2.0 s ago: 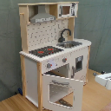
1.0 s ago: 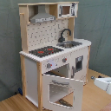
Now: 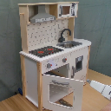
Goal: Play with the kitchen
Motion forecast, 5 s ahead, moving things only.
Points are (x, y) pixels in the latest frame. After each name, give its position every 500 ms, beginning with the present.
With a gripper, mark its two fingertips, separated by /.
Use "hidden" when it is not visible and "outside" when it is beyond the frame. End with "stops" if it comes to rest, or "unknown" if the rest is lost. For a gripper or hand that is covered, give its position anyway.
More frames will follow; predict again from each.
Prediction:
white toy oven door with window: (62, 95) (62, 95) (62, 95) (62, 95) (62, 95) (62, 95) (62, 95) (61, 93) (61, 92) (61, 90) (60, 89)
gripper: (88, 80)/(93, 82) (86, 82)/(89, 85) (83, 84)/(86, 88) (79, 85)/(82, 90) (78, 85)/(79, 92) (77, 86)/(78, 93) (77, 85)/(77, 93) (76, 80)/(76, 89) (77, 77)/(77, 86) (75, 74)/(75, 83) (71, 73)/(72, 82)

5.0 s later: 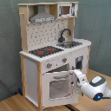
white toy oven door with window: (60, 89) (59, 88) (58, 86) (56, 85) stops
gripper: (71, 73)/(72, 82) (68, 72)/(70, 80) (66, 69)/(68, 77) (63, 68)/(65, 75) (64, 67)/(67, 74) (69, 68)/(71, 75) (73, 69)/(75, 76) (76, 68)/(78, 74) (77, 65)/(80, 71) (77, 63)/(81, 69) (76, 64)/(81, 68)

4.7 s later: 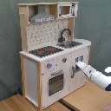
gripper: (76, 63)/(81, 68) (77, 64)/(82, 68) (77, 66)/(83, 68) (77, 65)/(83, 66) (77, 63)/(84, 63) (76, 61)/(83, 60) (74, 60)/(81, 58) (73, 59)/(80, 58) (72, 60)/(79, 58) (71, 59)/(77, 57) (69, 59)/(75, 57)

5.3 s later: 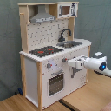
gripper: (67, 60)/(73, 58) (63, 61)/(69, 58) (61, 61)/(66, 59) (64, 60)/(64, 60) stops

